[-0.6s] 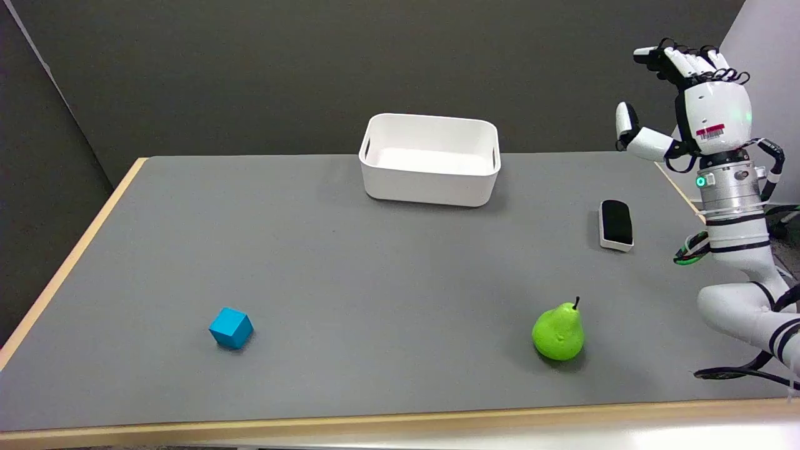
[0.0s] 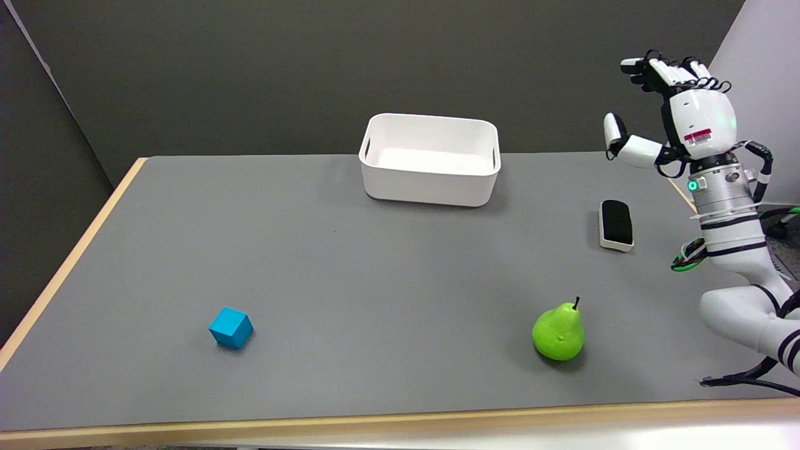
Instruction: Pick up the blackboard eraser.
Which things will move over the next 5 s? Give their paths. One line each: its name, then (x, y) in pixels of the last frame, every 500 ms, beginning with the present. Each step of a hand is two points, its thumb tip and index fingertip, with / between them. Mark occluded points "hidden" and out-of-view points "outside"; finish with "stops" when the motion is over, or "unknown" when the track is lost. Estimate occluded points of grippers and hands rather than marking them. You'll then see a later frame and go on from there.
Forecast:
white five-fingered robot hand: (610, 115)/(621, 65) (609, 146)/(637, 105) (607, 178)/(653, 145) (603, 199)/(660, 176) (597, 207)/(653, 194) (589, 211)/(645, 205) (581, 211)/(636, 204) (572, 210)/(627, 203) (570, 211)/(623, 201) stops

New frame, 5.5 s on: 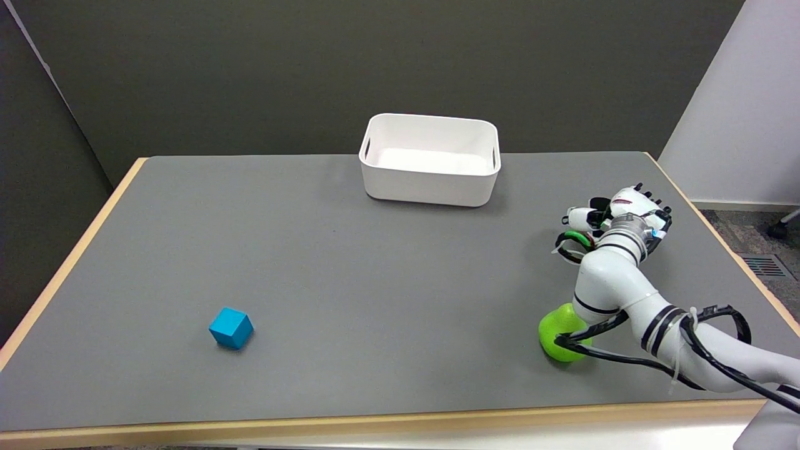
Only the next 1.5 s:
black and white blackboard eraser: (608, 220) (606, 220) (602, 213) (598, 202)
white five-fingered robot hand: (574, 210)/(620, 198) (579, 216)/(616, 202) (584, 217)/(608, 195) (584, 211)/(599, 181)

